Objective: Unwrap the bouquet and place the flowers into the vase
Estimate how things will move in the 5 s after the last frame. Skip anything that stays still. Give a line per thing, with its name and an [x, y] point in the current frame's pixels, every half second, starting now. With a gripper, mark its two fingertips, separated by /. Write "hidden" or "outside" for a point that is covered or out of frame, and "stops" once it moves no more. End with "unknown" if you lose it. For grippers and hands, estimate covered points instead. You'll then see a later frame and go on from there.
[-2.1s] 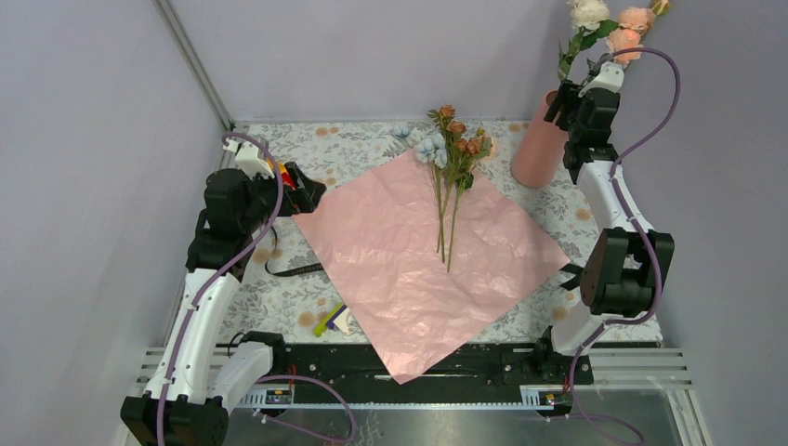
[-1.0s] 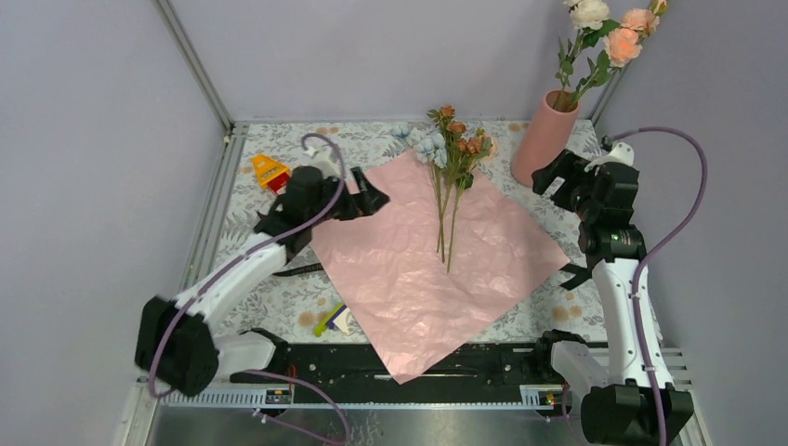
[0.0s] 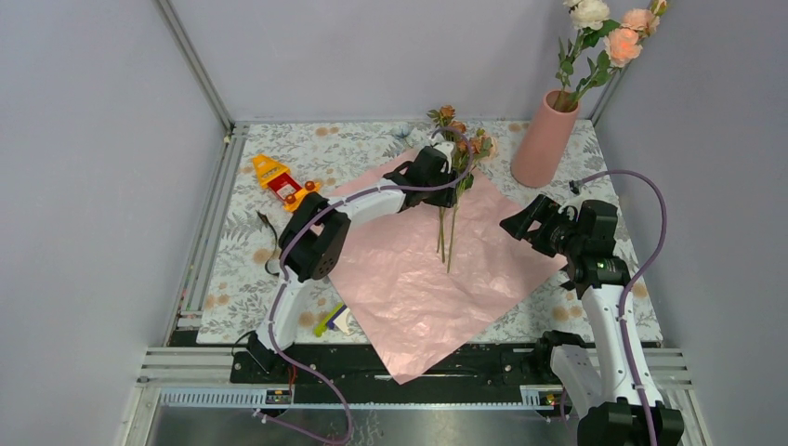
brown rose stem: [452, 160] [452, 160] [452, 160] [456, 160] [453, 152] [446, 134] [451, 149] [454, 159] [454, 159] [453, 158] [459, 155]
robot's left gripper: [442, 197]/[455, 200] [444, 201]/[451, 203] [445, 203]/[449, 204] [449, 203]/[450, 203] [453, 183]/[454, 183] [443, 188]/[444, 188] [441, 220]/[441, 220] [440, 235]/[440, 236] [439, 237]/[439, 237] [438, 237]/[438, 238] [433, 233]/[439, 244]
robot's right gripper: [502, 222]/[523, 233] [500, 223]/[521, 233] [500, 223]/[521, 234] [500, 224]/[521, 234] [499, 224]/[520, 235] [493, 210]/[505, 216] [454, 213]/[458, 210] [438, 213]/[438, 207] stops

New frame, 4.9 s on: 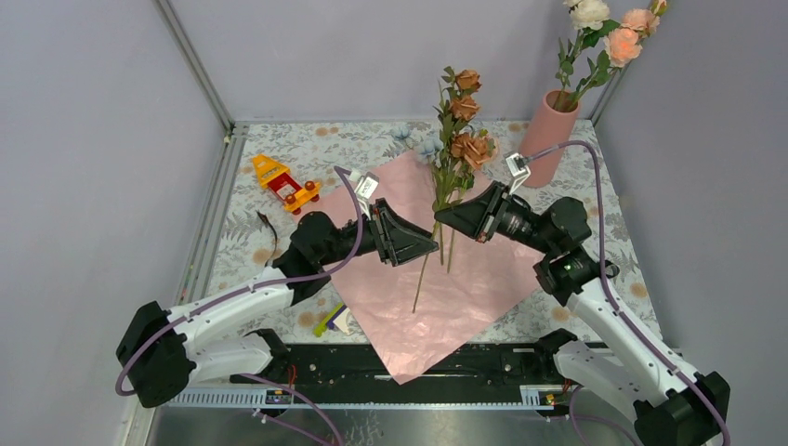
brown rose stem: [454, 158] [501, 133] [550, 80] [583, 27] [600, 19] [584, 22] [574, 51] [568, 63] [564, 83] stops
robot's left gripper: [435, 235]/[438, 243] [379, 203]/[400, 217] [304, 197]/[337, 200] [289, 203]/[324, 204] stops
robot's right gripper: [435, 213]/[435, 213] [474, 195]/[474, 195] [542, 118]/[542, 118] [577, 59]/[577, 59] [603, 15]/[603, 15] [579, 46]/[579, 46] [560, 91]/[560, 91] [555, 100]/[556, 100] [551, 104]/[561, 104] [548, 108]/[565, 108] [546, 117]/[574, 118]

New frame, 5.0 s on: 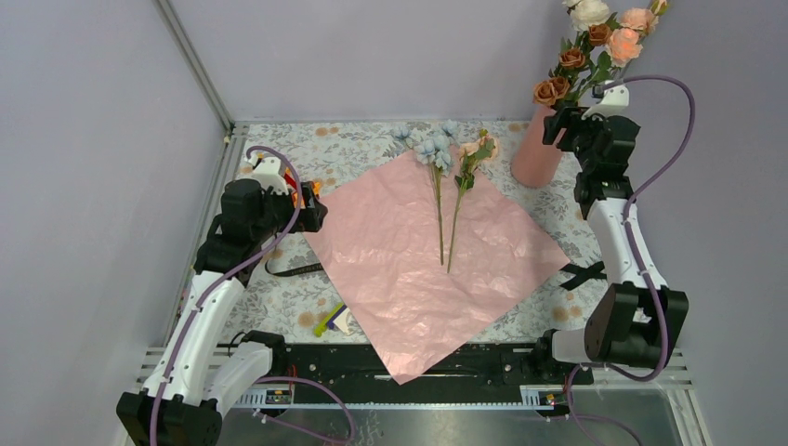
blue flower stem: [432, 170] [432, 170] [432, 170] [432, 170] [434, 170] [439, 171] [443, 167] [449, 155] [458, 159] stops
robot's left gripper: [291, 206]/[325, 208] [316, 205]/[347, 202] [398, 219]/[426, 217] [432, 218]/[448, 217] [441, 218]/[450, 218] [444, 220]/[445, 220] [437, 214]/[439, 214] [435, 198]/[437, 197] [432, 212]/[433, 212] [431, 215]/[432, 215] [432, 219]/[433, 219]
robot's right gripper: [547, 118]/[575, 119] [547, 137]/[576, 142] [520, 191]/[541, 200] [516, 199]/[535, 208] [514, 202]/[534, 211] [513, 203]/[532, 211] [513, 203]/[532, 211] [503, 202]/[518, 211] [451, 203]/[461, 210] [438, 189]/[448, 197] [435, 174]/[442, 180]

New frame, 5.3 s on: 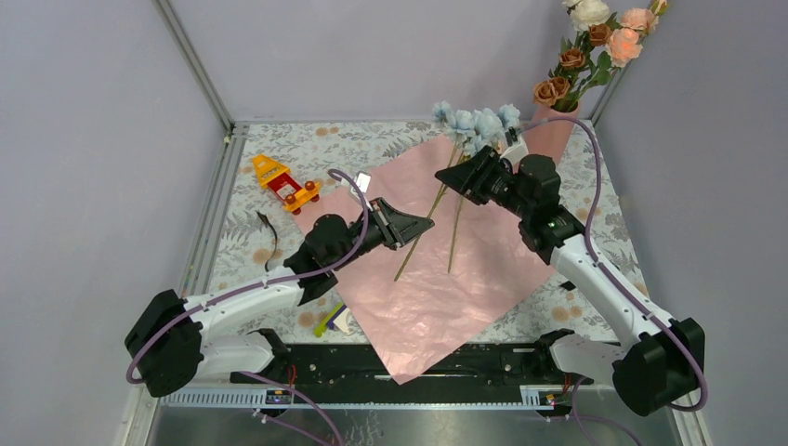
blue flower stem: [463, 159] [461, 155] [466, 150] [517, 133] [585, 97] [626, 51] [645, 25] [643, 12] [636, 16] [620, 35] [608, 52]
robot's left gripper: [432, 221]/[433, 221] [431, 224]/[432, 224] [433, 226]/[435, 226] [403, 211]/[421, 210] [312, 184]/[341, 183] [285, 192]/[319, 191] [284, 193]/[318, 191] [278, 193]/[312, 190] stops
robot's right gripper: [436, 173]/[444, 178] [438, 178]/[440, 180] [440, 178]/[440, 179] [489, 173]/[491, 173] [561, 150]/[563, 150] [599, 77]/[601, 77] [633, 34]/[636, 34] [630, 16]/[632, 17] [612, 30]/[614, 30] [598, 59]/[600, 59] [587, 80]/[589, 80]

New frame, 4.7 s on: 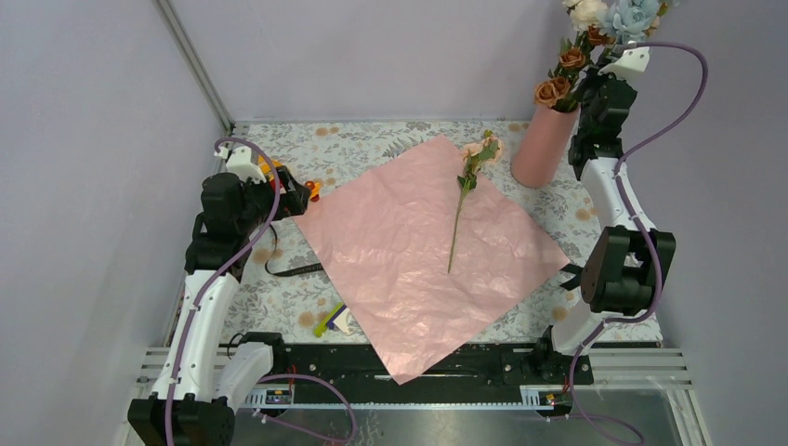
blue flower stem: [611, 46] [605, 58] [598, 72] [593, 86] [592, 86] [592, 86] [589, 88] stops
robot's left gripper: [276, 194]/[309, 189] [276, 195]/[309, 191] [277, 196]/[310, 191] [279, 195]/[311, 191] [280, 196]/[312, 192] [280, 196]/[312, 191] [280, 196]/[312, 191] [280, 196]/[312, 191] [289, 197]/[320, 193] [346, 218]/[375, 217] [422, 225]/[450, 229]
robot's right gripper: [595, 66]/[596, 67] [582, 83]/[584, 83] [573, 97]/[574, 97] [565, 103]/[580, 106] [564, 105]/[596, 113] [590, 96]/[625, 104] [586, 87]/[603, 90] [579, 95]/[593, 97] [582, 108]/[612, 115] [552, 171]/[573, 183] [531, 212]/[545, 225]

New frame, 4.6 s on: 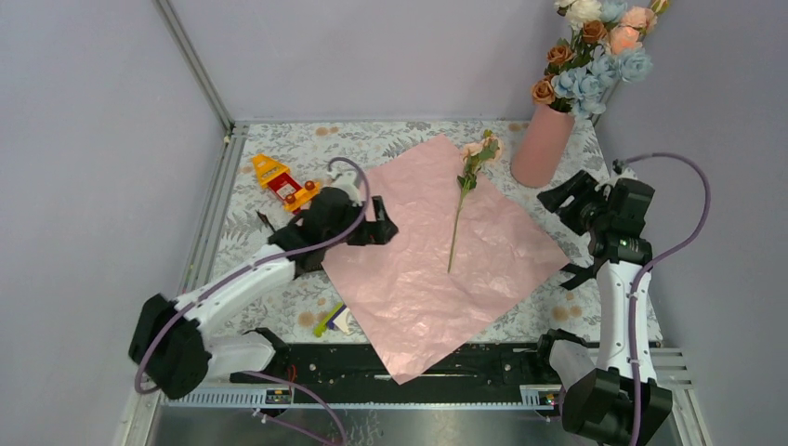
peach flower stem: [469, 182] [469, 182] [469, 182] [471, 170] [473, 157] [468, 153] [464, 163] [467, 174] [469, 175] [498, 152] [537, 95]
robot's left gripper: [367, 229]/[397, 229] [438, 216]/[464, 221] [452, 223]/[464, 227] [453, 227]/[456, 227] [448, 225]/[449, 225] [439, 219]/[440, 219] [434, 239]/[434, 239] [434, 250]/[435, 250] [431, 252]/[432, 252] [419, 238]/[443, 249] [322, 194]/[352, 197]
robot's right gripper: [539, 194]/[557, 208] [529, 215]/[542, 228] [527, 218]/[540, 231] [525, 221]/[538, 233] [519, 219]/[532, 231] [485, 196]/[497, 207] [447, 185]/[458, 193] [440, 187]/[448, 192] [444, 191]/[446, 192] [460, 184]/[461, 184] [529, 106]/[531, 106]

